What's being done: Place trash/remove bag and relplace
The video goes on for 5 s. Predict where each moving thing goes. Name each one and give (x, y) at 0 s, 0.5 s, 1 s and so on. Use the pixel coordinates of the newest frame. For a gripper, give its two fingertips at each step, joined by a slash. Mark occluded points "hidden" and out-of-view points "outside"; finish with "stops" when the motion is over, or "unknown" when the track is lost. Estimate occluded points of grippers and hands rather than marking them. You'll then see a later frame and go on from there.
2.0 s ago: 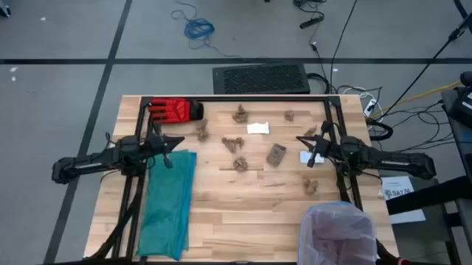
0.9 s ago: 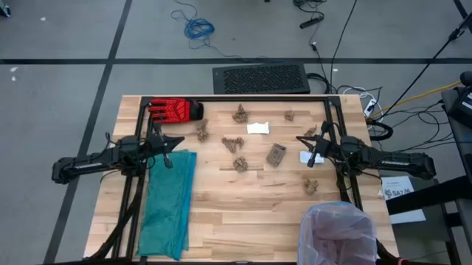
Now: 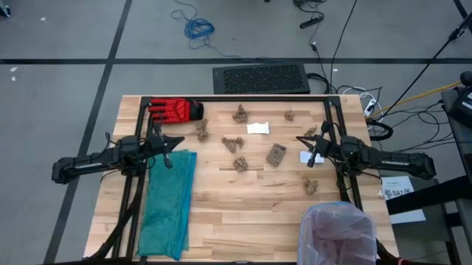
flat brown cardboard piece: (276, 155) (276, 155) (276, 155) (276, 155) (276, 155) (276, 155) (276, 155) hidden (268, 157) (294, 174) hidden
robot's right gripper: (296, 137)/(296, 137) (296, 136)/(296, 136) (295, 141)/(295, 141) (307, 134)/(307, 134) (288, 135)/(288, 135) (278, 156)/(280, 149) (272, 165)/(276, 155) (272, 161)/(273, 159) (267, 164)/(267, 164) (297, 178)/(297, 178) (330, 215)/(330, 215)

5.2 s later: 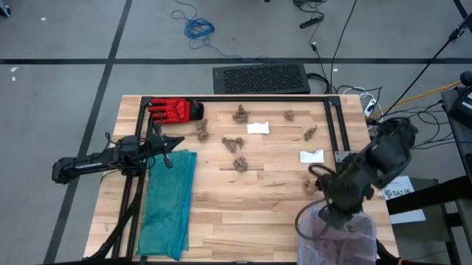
flat brown cardboard piece: hidden hidden hidden hidden (278, 211) (270, 200) (269, 199) (266, 198) (263, 197) stops
blue bin with plastic liner: (338, 238) (338, 238) (338, 238) (316, 229) (291, 216) (283, 202) (282, 201) (279, 198) (276, 196) stops
crumpled brown paper: (202, 134) (202, 134) (202, 134) (202, 134) (202, 134) (202, 134) (203, 133) (205, 130) (208, 127) (215, 129) (240, 153)
robot's left gripper: (186, 139)/(186, 139) (186, 139)/(186, 139) (185, 137)/(185, 137) (185, 137)/(185, 137) (200, 135)/(200, 135) (200, 136)/(201, 141) (199, 132)/(201, 140) (205, 133)/(205, 133) (208, 126)/(208, 126) (215, 131)/(215, 131) (238, 160)/(238, 160)
robot's right gripper: (337, 226)/(337, 226) (325, 248)/(329, 245) (325, 237)/(328, 234) (290, 216)/(290, 216) (268, 192)/(268, 192) (261, 183)/(261, 182) (260, 184)/(261, 180) (255, 185)/(255, 181) (246, 182)/(246, 178) (260, 184)/(260, 180) (285, 168)/(284, 163)

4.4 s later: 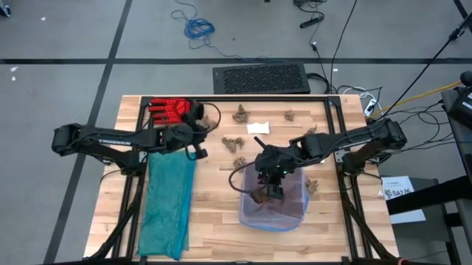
crumpled brown paper: (210, 124) (235, 148) (259, 172) (270, 190) (271, 198) stops
small brown paper scrap: (203, 121) (203, 121) (203, 121) (203, 121) (203, 121) hidden hidden hidden (221, 124) (238, 151) (252, 174)
robot's left gripper: (211, 129)/(211, 129) (234, 151)/(234, 152) (263, 178)/(262, 181) (262, 165)/(260, 175) (215, 125)/(216, 129) (207, 116)/(207, 117) (203, 115)/(207, 121) (207, 117)/(207, 118) (224, 121)/(224, 121) (241, 159)/(241, 159) (263, 180)/(262, 181)
robot's right gripper: (259, 184)/(259, 180) (280, 174)/(279, 170) (288, 161)/(288, 157) (287, 162)/(287, 158) (289, 163)/(289, 158) (286, 164)/(286, 160) (281, 168)/(281, 164) (279, 168)/(279, 164) (280, 165)/(280, 161) (280, 150)/(281, 146) (284, 153)/(285, 149)

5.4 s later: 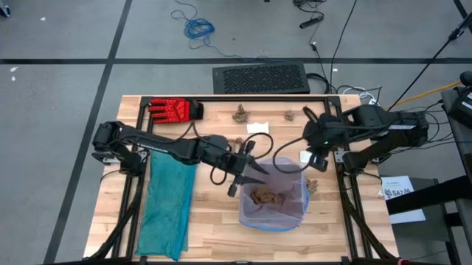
flat brown cardboard piece: (260, 196) (260, 196) (248, 197) (240, 198) (246, 196) (239, 196) (237, 196) stops
blue bin with plastic liner: (274, 194) (274, 194) (260, 195) (254, 195) (260, 194) (252, 197) (249, 197) (249, 197) (249, 197) (246, 199) (245, 199)
crumpled brown paper: (271, 198) (271, 198) (259, 198) (252, 197) (257, 195) (250, 197) (248, 197) (248, 197) (248, 197) (246, 199) (245, 199)
small brown paper scrap: (263, 193) (263, 193) (251, 194) (243, 194) (248, 192) (241, 193) (239, 193) stops
crumpled brown paper ball: (310, 186) (310, 186) (310, 186) (310, 186) (310, 186) (310, 186) hidden hidden (280, 183) stops
robot's left gripper: (268, 174)/(265, 182) (239, 150)/(239, 151) (213, 130)/(213, 130) (201, 127)/(201, 127) (200, 126)/(200, 126) (196, 126)/(196, 126) (188, 124)/(188, 124) stops
robot's right gripper: (307, 150)/(308, 147) (315, 179)/(315, 179) (284, 190)/(284, 190) (296, 186)/(296, 185) (297, 192)/(299, 186) (274, 198)/(275, 191) (297, 197)/(299, 189) (311, 193)/(314, 187) (304, 192)/(304, 191) (282, 184)/(288, 174) (275, 180)/(280, 171)

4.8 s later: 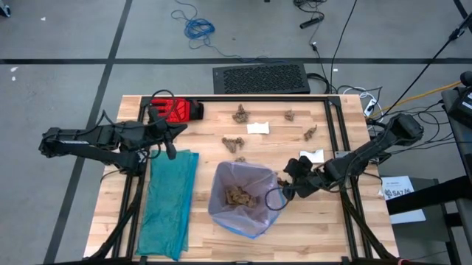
crumpled brown paper ball: (281, 183) (279, 180) (277, 172) (274, 159) (252, 178) (245, 194) (243, 201) stops
robot's left gripper: (188, 125)/(188, 125) (188, 126)/(188, 126) (188, 125)/(188, 125) (189, 123)/(189, 123) (193, 122)/(193, 122) (201, 124)/(201, 124) (197, 111)/(197, 111) (204, 100)/(204, 100) stops
robot's right gripper: (277, 181)/(283, 171) (274, 178)/(278, 172) (272, 175)/(272, 174) (271, 154)/(271, 154) (249, 182)/(249, 178) (255, 171)/(257, 154) (271, 139)/(278, 124) (281, 122)/(290, 111) (305, 136)/(313, 128) (307, 133)/(315, 126) (310, 136)/(311, 136)

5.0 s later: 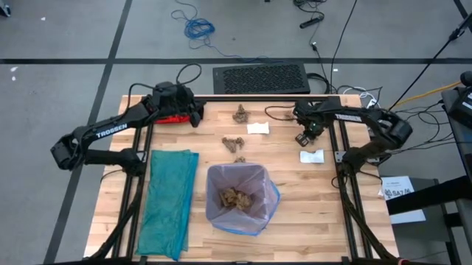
narrow brown paper wad: (310, 138) (290, 127) (272, 152) (255, 176) (244, 191) stops
twisted brown paper: (232, 144) (232, 144) (232, 144) (232, 144) (232, 144) (232, 144) (233, 143) (233, 137) (221, 119) (220, 131) (223, 150)
robot's left gripper: (205, 102)/(205, 102) (208, 103)/(208, 103) (209, 100)/(209, 100) (203, 108)/(205, 114) (209, 123)/(210, 129) (219, 132)/(219, 138) (227, 139)/(227, 145) (227, 138)/(228, 138) (216, 126)/(216, 126) (207, 119)/(207, 119) (217, 145)/(217, 145)
robot's right gripper: (310, 136)/(311, 136) (284, 124)/(284, 124) (250, 156)/(250, 153) (240, 170)/(237, 155) (235, 153)/(236, 138) (235, 147)/(237, 132) (244, 137)/(249, 122) (256, 115)/(264, 102) (256, 114)/(261, 102) (258, 112)/(263, 99) (263, 114)/(266, 100)

